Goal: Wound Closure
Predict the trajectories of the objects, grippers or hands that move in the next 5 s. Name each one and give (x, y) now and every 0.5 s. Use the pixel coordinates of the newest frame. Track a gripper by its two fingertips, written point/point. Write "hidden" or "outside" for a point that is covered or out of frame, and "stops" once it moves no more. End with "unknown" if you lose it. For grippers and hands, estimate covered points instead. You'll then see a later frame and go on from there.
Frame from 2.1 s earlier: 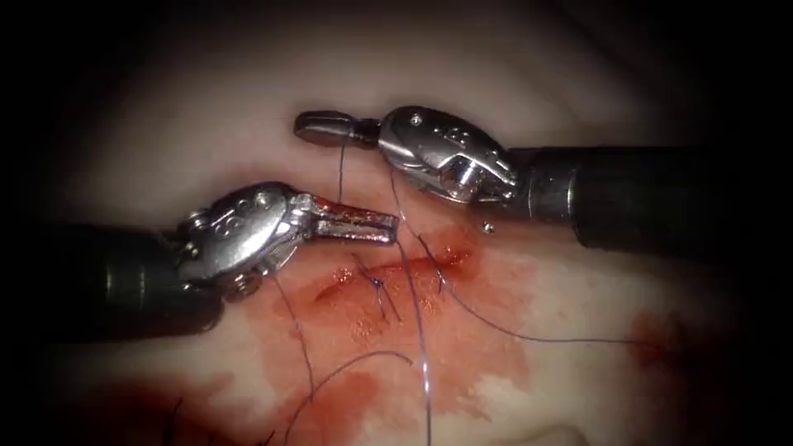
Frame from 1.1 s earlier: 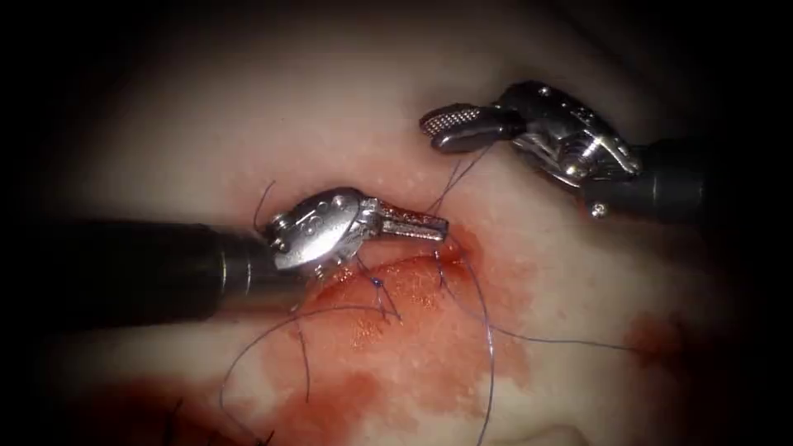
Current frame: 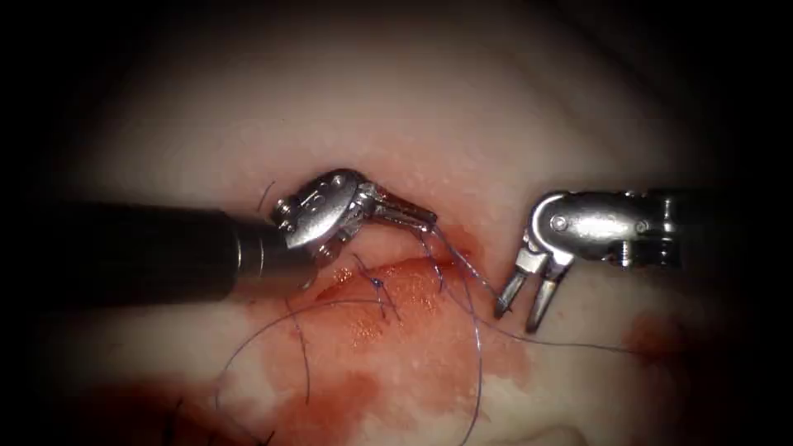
purple suture thread: (434, 320) (434, 322) (434, 318) (436, 317) (434, 307) (434, 307) (434, 307) (430, 309) (424, 313) (418, 318) (415, 325)
left gripper: (437, 217)/(431, 230) (438, 229)/(431, 242) (432, 243)/(426, 257) (421, 275)/(415, 288) (411, 292)/(404, 307) (409, 292)/(402, 307) (407, 291)/(400, 307) (410, 281)/(402, 296) (415, 265)/(408, 278) (419, 251)/(413, 264) (420, 252)/(414, 265)
right gripper: (497, 316)/(530, 331) (487, 341)/(522, 356) (489, 308)/(529, 328) (501, 256)/(547, 293) (486, 175)/(528, 228) (486, 195)/(513, 230) (487, 215)/(497, 232) (479, 235)/(484, 245) (465, 256)/(472, 264) (450, 281)/(466, 295) (438, 313)/(481, 352)

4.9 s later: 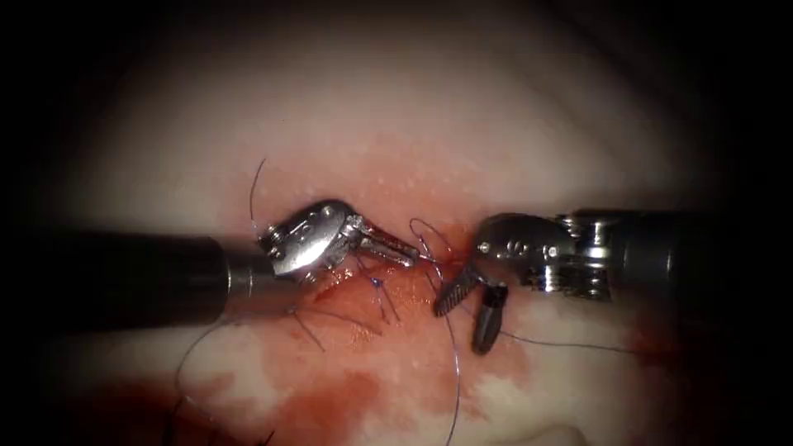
purple suture thread: (415, 325) (417, 326) (419, 330) (411, 327) (411, 310) (422, 297) (424, 306) (424, 317) stops
left gripper: (420, 251)/(414, 264) (421, 256)/(415, 269) (421, 260)/(415, 273) (422, 267)/(415, 281) (422, 289)/(414, 304) (431, 348)/(424, 363) (443, 406)/(436, 415) (451, 444)/(444, 444) stops
right gripper: (437, 313)/(480, 353) (456, 306)/(498, 345) (468, 314)/(506, 354) (476, 321)/(497, 346) (471, 263)/(478, 270) (434, 169)/(440, 178) (410, 141)/(411, 173) (402, 132)/(399, 194) (425, 125)/(419, 185) (460, 143)/(453, 206) (440, 157)/(433, 221)

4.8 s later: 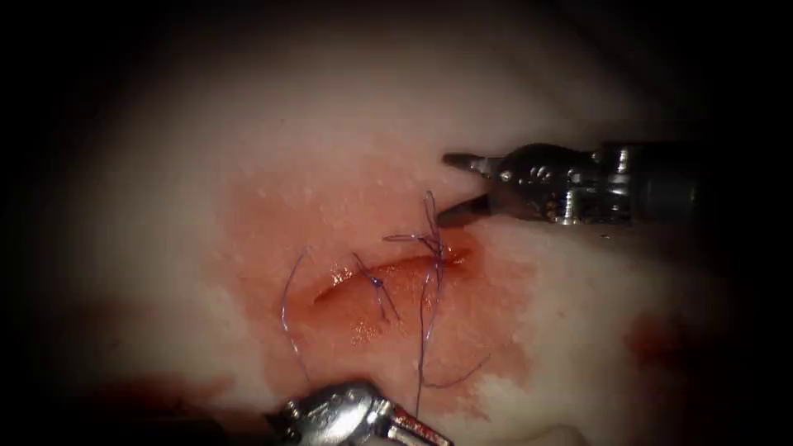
purple suture thread: (421, 317) (421, 317) (424, 320) (424, 318) (424, 317) (424, 317) (424, 317) (424, 317) (424, 317) (417, 267) (426, 243)
right gripper: (442, 159)/(436, 222) (437, 154)/(429, 219) (403, 162)/(395, 227) (379, 124)/(366, 185) (428, 101)/(414, 162) (448, 149)/(433, 210) (437, 161)/(420, 222) (419, 169)/(399, 227) (400, 179)/(377, 233) (382, 92)/(356, 141) (441, 67)/(417, 116)

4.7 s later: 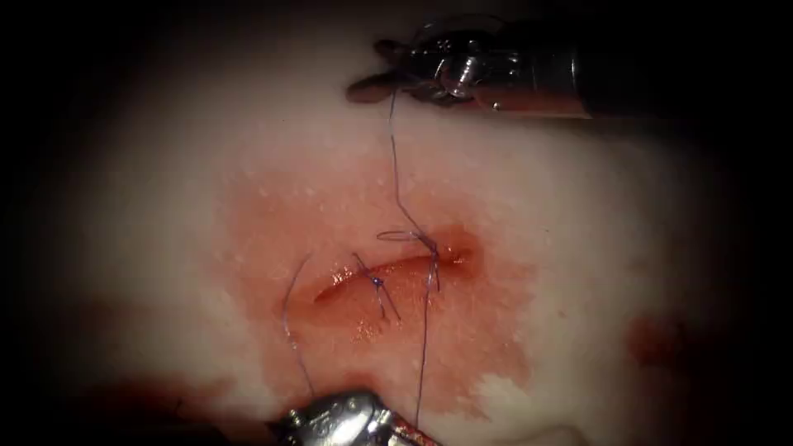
purple suture thread: (414, 242) (434, 245) (454, 248) (456, 248) (454, 248) (451, 248) (445, 254) (440, 258) (436, 260) (432, 261) (429, 262)
right gripper: (374, 47)/(347, 94) (486, 80)/(463, 131) (597, 113)/(580, 168) (522, 142)/(503, 199) (501, 131)/(484, 186) (482, 115)/(469, 169) (457, 117)/(455, 137) (439, 108)/(439, 119) (424, 97)/(424, 108) (413, 97)/(414, 108) (402, 97)/(403, 108)

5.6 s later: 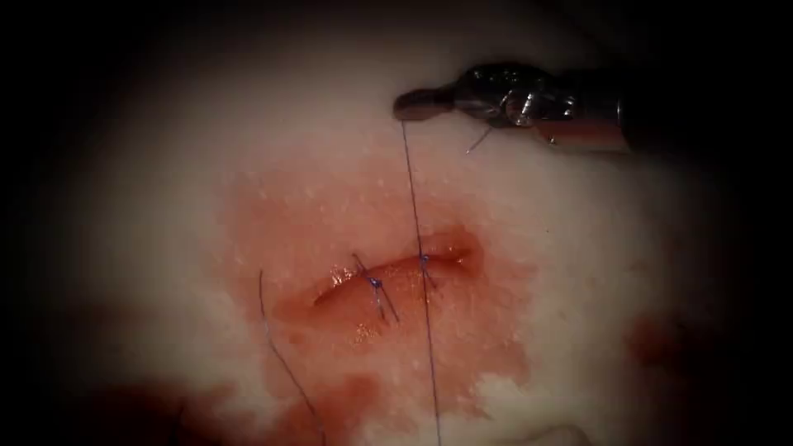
purple suture thread: (424, 263) (389, 235) (384, 238) (378, 258) (373, 262) stops
left gripper: outside outside (399, 341)/(392, 365) (411, 270)/(405, 292) (414, 212)/(409, 233) (416, 153)/(412, 173) (411, 115)/(409, 133) (381, 157)/(378, 174) (362, 201)/(358, 217) (356, 225)/(353, 240) (353, 210)/(350, 227)
right gripper: (395, 103)/(395, 113) (508, 92)/(508, 136) (551, 136)/(553, 186) (444, 197)/(445, 209) (401, 213)/(402, 225) (359, 230)/(359, 240) (328, 235)/(328, 245) (348, 202)/(353, 217) (363, 173)/(372, 198) (356, 130)/(353, 168) (340, 84)/(312, 133)

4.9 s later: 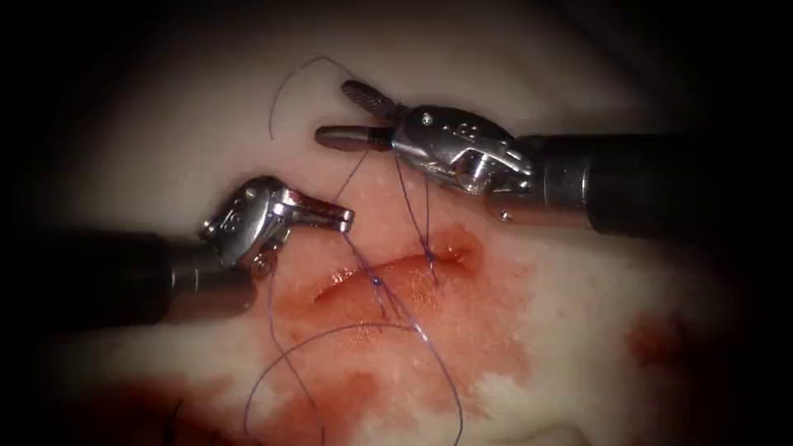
purple suture thread: (369, 265) (369, 262) (370, 260) (371, 259) (371, 258) (372, 258) (375, 256) (363, 262) (351, 250) (348, 222) (357, 218)
left gripper: (353, 213)/(349, 229) (354, 200)/(350, 216) (354, 195)/(351, 212) (354, 197)/(351, 213) (354, 199)/(351, 215) (353, 199)/(349, 216) (345, 196)/(341, 212) (324, 166)/(321, 183) (317, 100)/(315, 115) (323, 19)/(321, 33) (347, 0)/(343, 4)
right gripper: (342, 87)/(315, 135) (332, 75)/(302, 123) (327, 75)/(294, 118) (324, 82)/(288, 118) (321, 89)/(282, 118) (297, 98)/(279, 112) (311, 116)/(309, 125) (371, 178)/(370, 188) (423, 275)/(422, 286) (463, 379)/(463, 390) outside

